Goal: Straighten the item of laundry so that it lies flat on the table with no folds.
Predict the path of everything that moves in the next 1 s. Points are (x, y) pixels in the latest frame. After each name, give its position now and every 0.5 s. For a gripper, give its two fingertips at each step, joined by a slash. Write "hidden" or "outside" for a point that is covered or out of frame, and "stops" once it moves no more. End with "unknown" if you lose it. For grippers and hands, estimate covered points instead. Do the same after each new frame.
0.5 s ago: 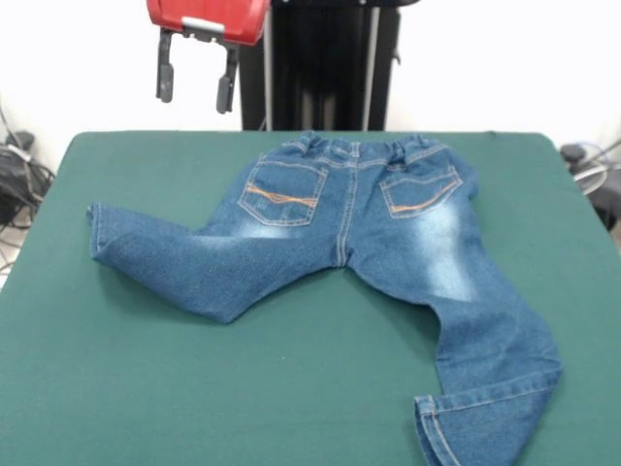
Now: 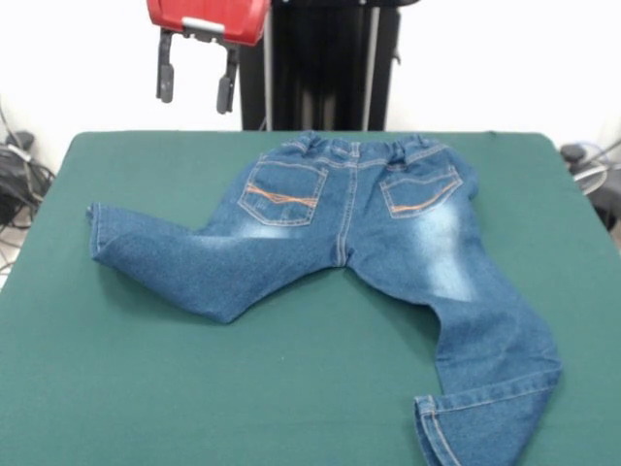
robot gripper: (167, 101)/(221, 113) (123, 132)/(178, 142) (89, 174)/(140, 183)

